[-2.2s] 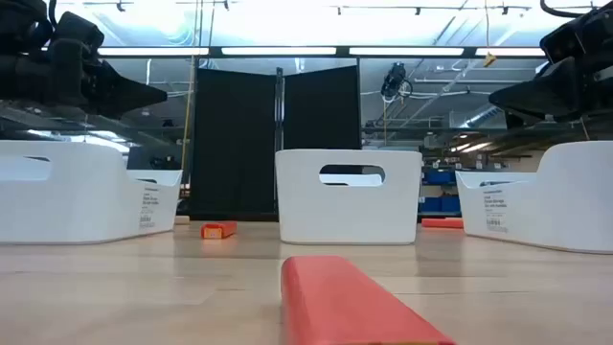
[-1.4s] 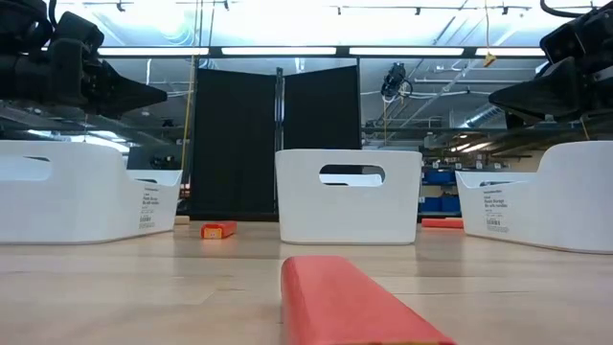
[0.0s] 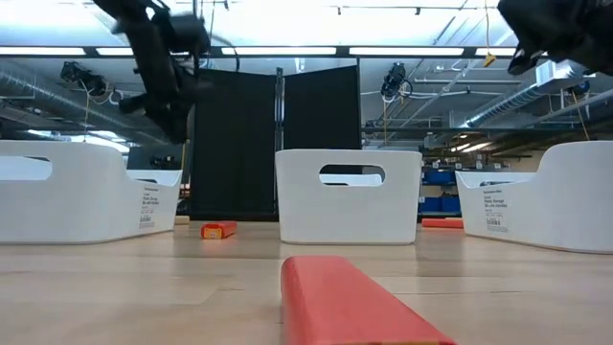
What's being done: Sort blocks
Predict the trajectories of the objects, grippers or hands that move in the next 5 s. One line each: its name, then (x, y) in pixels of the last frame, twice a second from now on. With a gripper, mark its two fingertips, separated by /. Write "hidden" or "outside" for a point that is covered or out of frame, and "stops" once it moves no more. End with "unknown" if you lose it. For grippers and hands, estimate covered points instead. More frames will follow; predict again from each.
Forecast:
robot's left gripper: (177, 146)/(183, 146) (158, 165)/(172, 165) (172, 186)/(185, 185) (154, 195)/(168, 197) (142, 203)/(158, 209) (143, 209)/(158, 214) (141, 216)/(155, 222) (141, 222)/(153, 227) (145, 225)/(150, 226) (191, 180)/(196, 180) (227, 129)/(230, 128)
robot's right gripper: (501, 2)/(497, 5) (492, 7)/(489, 10) (462, 44)/(461, 47) (443, 79)/(443, 82) (441, 72)/(441, 76) (442, 68)/(441, 71) (442, 68)/(441, 71) (442, 70)/(441, 73) (441, 71)/(441, 74) (441, 70)/(441, 73) (443, 61)/(442, 64)

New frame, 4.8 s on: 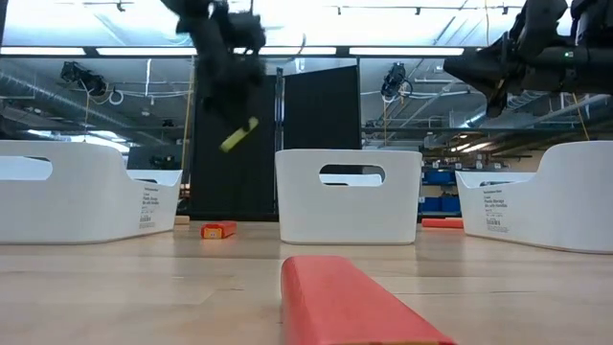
yellow block: (239, 135) (160, 128) (107, 165) hidden hidden hidden hidden hidden hidden hidden hidden
red block: (444, 223) (444, 223) (444, 223) (444, 223) (444, 223) (444, 223) (444, 223) (444, 223) (432, 197) (404, 120) (381, 73)
robot's left gripper: (243, 134)/(247, 131) (174, 133)/(175, 131) (116, 167)/(120, 173) (202, 86)/(221, 66) (205, 56)/(224, 27) (224, 37)/outside (216, 19)/outside (214, 20)/outside (213, 22)/outside (214, 32)/outside (233, 50)/(252, 13)
robot's right gripper: (442, 64)/(442, 67) (443, 62)/(442, 65) (431, 74)/(430, 78) (418, 101)/(421, 105) (439, 156)/(445, 155) (441, 202)/(448, 199) (439, 220)/(445, 216) (440, 231)/(445, 228) (430, 209)/(433, 208) (390, 106)/(389, 110) (385, 55)/(382, 61)

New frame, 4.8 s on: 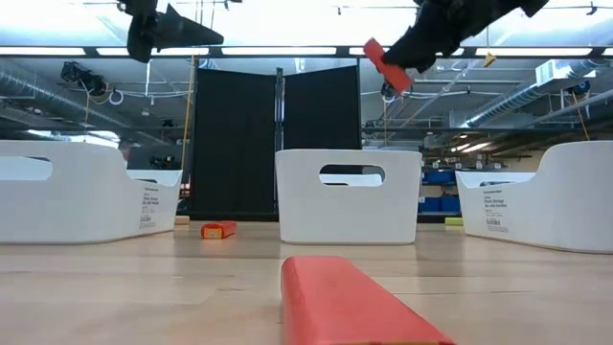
red block: (387, 65) (373, 84) (359, 103) (351, 115) hidden hidden hidden hidden hidden hidden hidden
plain wooden block: (175, 220) (175, 220) (175, 220) (175, 220) (175, 220) (175, 220) (175, 220) (175, 220) (176, 220) (202, 204) (321, 125)
robot's left gripper: (225, 44)/(243, 5) (254, 72)/(274, 40) (267, 104)/(288, 75) (270, 105)/(292, 80) (260, 120)/(283, 99) (230, 130)/(252, 121) (171, 171)/(193, 173) (164, 206)/(182, 213) (161, 228)/(175, 232) (192, 218)/(198, 219) (318, 119)/(325, 116)
robot's right gripper: (381, 62)/(377, 67) (393, 47)/(388, 54) (367, 74)/(364, 80) (326, 129)/(327, 134) (354, 97)/(356, 106) (423, 74)/(421, 87) (435, 72)/(432, 85) (437, 68)/(433, 81) (437, 66)/(432, 80) (436, 60)/(431, 74) outside

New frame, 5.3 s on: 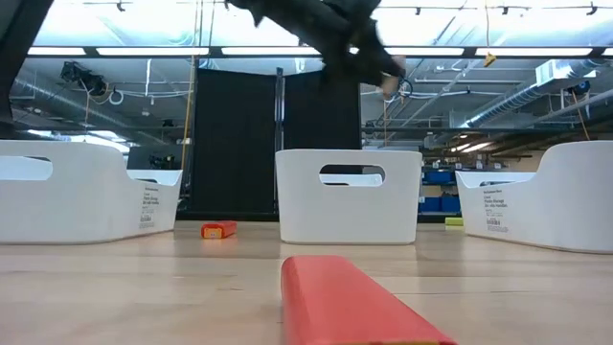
plain wooden block: (393, 77) (478, 103) (509, 131) hidden hidden hidden hidden hidden hidden hidden hidden
yellow block: (462, 221) (462, 221) (462, 221) (462, 221) (462, 221) (462, 221) (462, 221) (462, 221) (460, 218) (437, 190) (353, 118)
robot's left gripper: (391, 83)/(398, 76) (479, 105)/(489, 95) (514, 142)/(541, 121) (489, 111)/(520, 81) (333, 27)/outside outside outside outside outside outside outside
robot's right gripper: outside outside outside outside (444, 26)/(453, 30) (441, 151)/(451, 150) (452, 200)/(460, 197) (468, 227)/(475, 223) (467, 225)/(470, 224) (442, 193)/(445, 193) (349, 110)/(349, 116)

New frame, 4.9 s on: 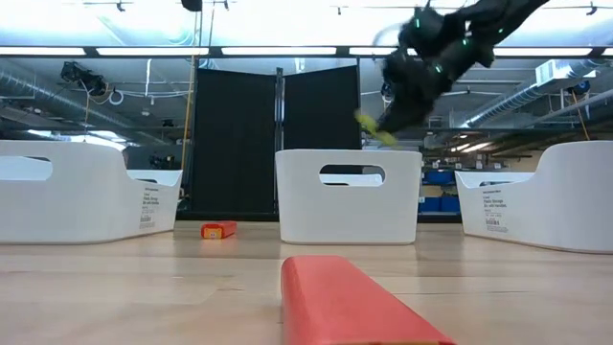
yellow block: (375, 129) (262, 71) (160, 77) hidden hidden hidden hidden hidden hidden hidden hidden
robot's left gripper: outside outside outside outside (240, 22)/outside (255, 104)/(275, 85) (224, 165)/(249, 163) (228, 178)/(255, 177) (291, 144)/(312, 140) (301, 183)/(320, 180) (293, 192)/(320, 186)
robot's right gripper: (372, 129)/(373, 133) (254, 68)/(256, 78) (153, 75)/(159, 85) (117, 104)/(130, 120) (265, 70)/(270, 82) (401, 35)/(408, 44) (432, 33)/(440, 39) (431, 34)/(438, 39) (431, 28)/(438, 34) stops

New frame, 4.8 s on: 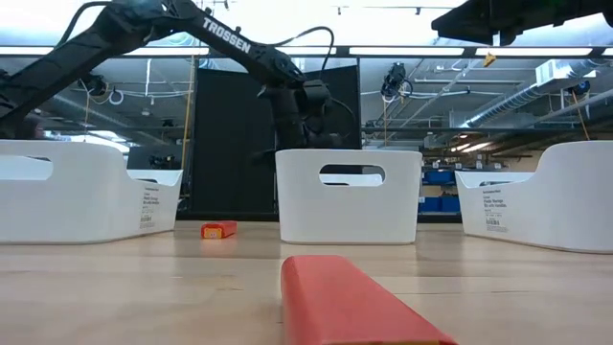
robot's left gripper: (293, 192)/(314, 188) (293, 206)/(325, 197) (286, 224)/(317, 221) (296, 224)/(316, 221) (304, 223)/(313, 222) (339, 176)/(346, 173) (459, 113)/(469, 106) (500, 141)/(519, 126) (524, 96)/(554, 63) outside outside
robot's right gripper: (431, 26)/(438, 33) (431, 23)/(438, 30) (431, 21)/(438, 28) (431, 21)/(438, 28) (431, 21)/(438, 28) outside/(441, 4) outside outside outside outside outside

